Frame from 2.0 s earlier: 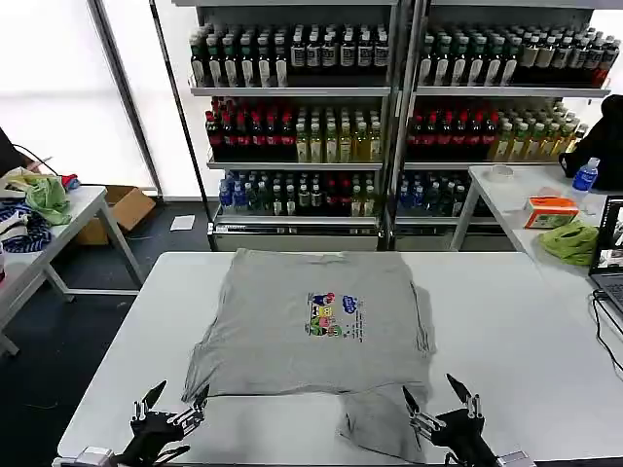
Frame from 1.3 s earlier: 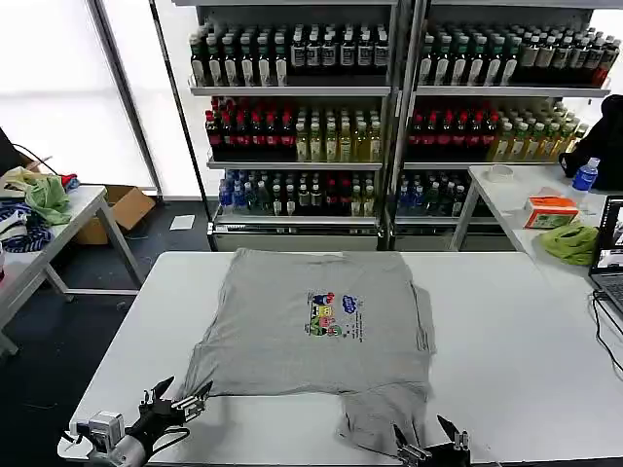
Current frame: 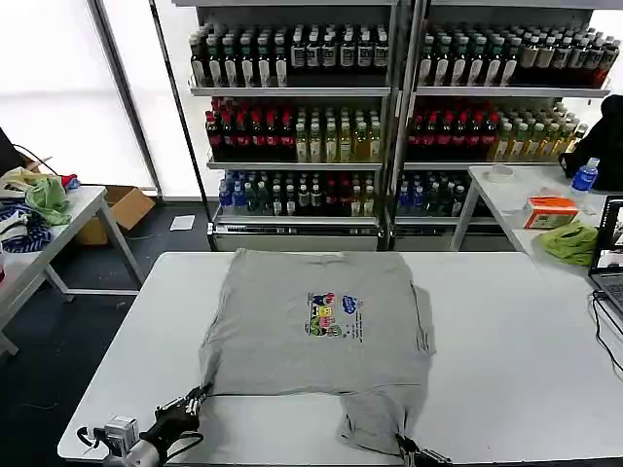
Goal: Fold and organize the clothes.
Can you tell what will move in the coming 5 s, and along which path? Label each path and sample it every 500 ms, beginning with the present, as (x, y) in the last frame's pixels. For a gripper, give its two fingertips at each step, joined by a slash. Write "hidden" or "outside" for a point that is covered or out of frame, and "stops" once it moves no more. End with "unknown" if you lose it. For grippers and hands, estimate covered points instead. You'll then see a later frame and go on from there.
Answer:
gray printed shirt: (320, 336) (320, 340) (318, 350) (318, 342) (317, 331) (315, 319) stops
robot's left gripper: (207, 384)/(208, 384) (206, 384)/(206, 384) (201, 411)/(201, 412) (196, 401)/(196, 401) (200, 377)/(200, 377) (190, 341)/(219, 347) (197, 331)/(225, 335) (179, 321)/(209, 325) (181, 346)/(212, 349) (185, 354)/(215, 357) (206, 358)/(208, 358)
robot's right gripper: (401, 430)/(401, 430) (406, 435)/(406, 435) (402, 451)/(402, 451) (405, 395)/(405, 395) (412, 332)/(412, 332) (392, 310)/(425, 308) (385, 312)/(416, 308) (392, 311)/(425, 307) (400, 340)/(434, 337) (416, 351)/(416, 351) (415, 358)/(415, 358)

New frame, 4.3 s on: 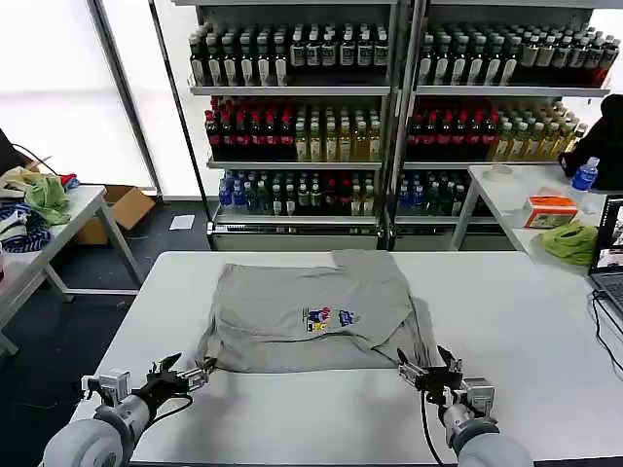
gray printed shirt: (314, 315) (314, 315) (314, 316) (314, 318) (313, 319) (313, 320) (313, 321) (313, 324) (315, 331) (317, 344) (319, 355)
robot's left gripper: (184, 353)/(215, 356) (199, 356)/(214, 357) (208, 357)/(209, 357) (209, 357)/(210, 357) (209, 371)/(210, 371) (213, 377)/(213, 377) (212, 376)/(213, 376) (211, 376)/(211, 376) (208, 377)/(209, 377) (204, 390)/(205, 390) (182, 407)/(215, 413)
robot's right gripper: (402, 350)/(435, 347) (415, 356)/(415, 356) (415, 358)/(415, 358) (415, 361)/(415, 361) (402, 375)/(436, 372) (401, 366)/(435, 364) (416, 354)/(416, 354) (418, 360)/(418, 360) (423, 378)/(423, 378) (423, 402)/(423, 402) (434, 411)/(434, 411)

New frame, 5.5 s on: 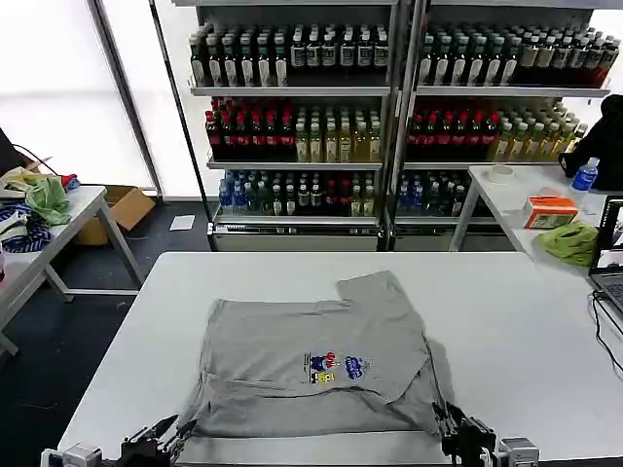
robot's left gripper: (167, 415)/(202, 422) (136, 382)/(172, 387) (151, 329)/(182, 334) (182, 301)/(208, 305) (202, 294)/(226, 298) (215, 301)/(239, 305) (233, 306)/(233, 306) (231, 308)/(231, 308) (225, 301)/(225, 301) (225, 290)/(225, 290) (219, 291)/(220, 291)
robot's right gripper: (425, 398)/(462, 395) (429, 345)/(463, 339) (415, 292)/(443, 284) (398, 277)/(422, 271) (381, 278)/(405, 273) (381, 279)/(381, 279) (375, 281)/(375, 281) (373, 277)/(373, 277) (376, 272)/(376, 272) (387, 270)/(387, 270) (407, 277)/(407, 277)

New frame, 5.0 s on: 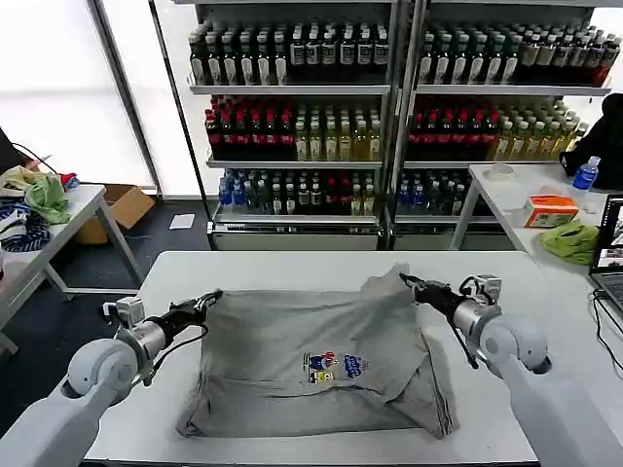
gray printed shirt: (319, 358) (319, 371) (322, 386) (323, 386) (324, 386) (324, 386) (325, 386) (325, 386) (297, 384) (255, 381) (241, 376)
robot's left gripper: (219, 291)/(220, 291) (212, 315)/(212, 316) (209, 358)/(238, 366) (204, 364)/(235, 374) (186, 356)/(221, 362) (194, 374)/(228, 373) (211, 382)/(211, 382) (216, 385)/(217, 385) (200, 370)/(200, 370) (118, 350)/(118, 350) (128, 327)/(129, 327)
robot's right gripper: (407, 277)/(407, 277) (423, 309)/(423, 309) (410, 360)/(439, 356) (418, 348)/(448, 343) (437, 314)/(472, 308) (450, 312)/(485, 306) (459, 309)/(494, 305) (457, 306)/(491, 303) (450, 300)/(484, 296) (439, 295)/(473, 291) (442, 301)/(475, 296)

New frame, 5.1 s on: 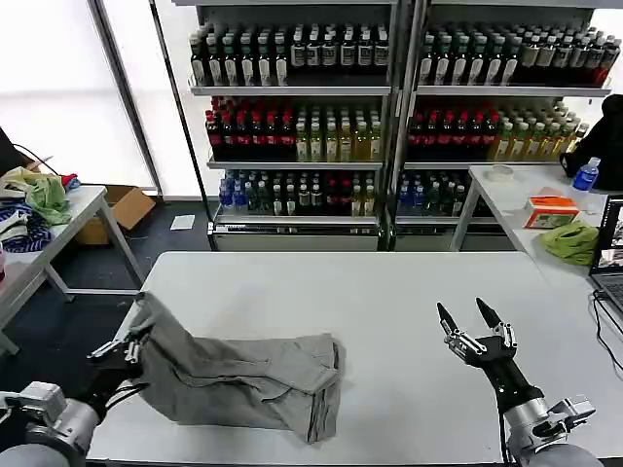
gray printed shirt: (238, 376) (263, 379) (269, 381) (269, 382) (270, 383) (270, 383) (270, 383) (270, 383) (270, 383) (278, 383) (261, 379)
robot's left gripper: (146, 323)/(146, 323) (222, 336)/(222, 336) (255, 347)/(255, 347) (274, 349)/(274, 349) (271, 350)/(302, 353) (260, 336)/(292, 338) (211, 336)/(243, 333) (202, 363)/(232, 359) (217, 371)/(218, 371) (232, 373)/(232, 373) (226, 360)/(227, 360)
robot's right gripper: (441, 303)/(475, 299) (444, 315)/(479, 311) (449, 325)/(484, 322) (450, 325)/(485, 323) (447, 325)/(482, 322) (442, 323)/(476, 320) (428, 320)/(462, 316) (430, 321)/(463, 316) (428, 322)/(462, 317) (429, 324)/(463, 320) (429, 318)/(462, 313)

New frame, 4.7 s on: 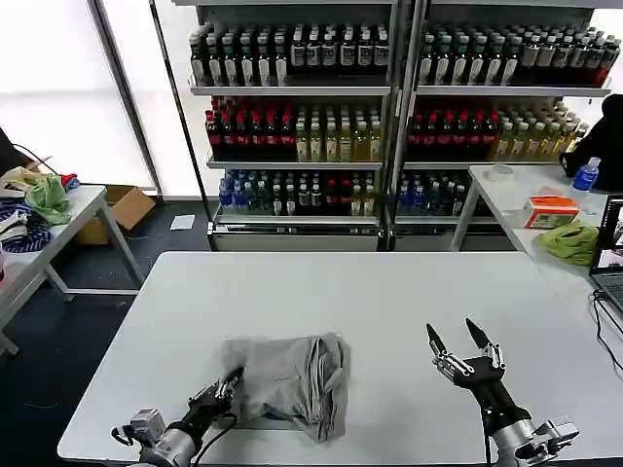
gray printed shirt: (282, 383) (247, 377) (155, 358) (159, 352) (226, 354) (253, 355) (253, 356) (252, 356) (252, 355) (266, 355) (302, 353)
robot's left gripper: (236, 369)/(236, 369) (204, 356)/(205, 356) (99, 342)/(100, 342) (99, 304)/(99, 304) (236, 330)/(263, 322) (302, 302)/(330, 296) (222, 269)/(251, 265) (177, 284)/(208, 279) (167, 291)/(198, 285) (155, 293)/(186, 286) (152, 294)/(183, 286)
robot's right gripper: (430, 323)/(464, 319) (428, 315)/(462, 310) (428, 308)/(460, 304) (430, 309)/(463, 306) (436, 316)/(469, 314) (406, 329)/(436, 324) (341, 340)/(367, 336) (310, 345)/(310, 345) (297, 351)/(297, 351) (308, 348)/(308, 348) (359, 343)/(359, 343)

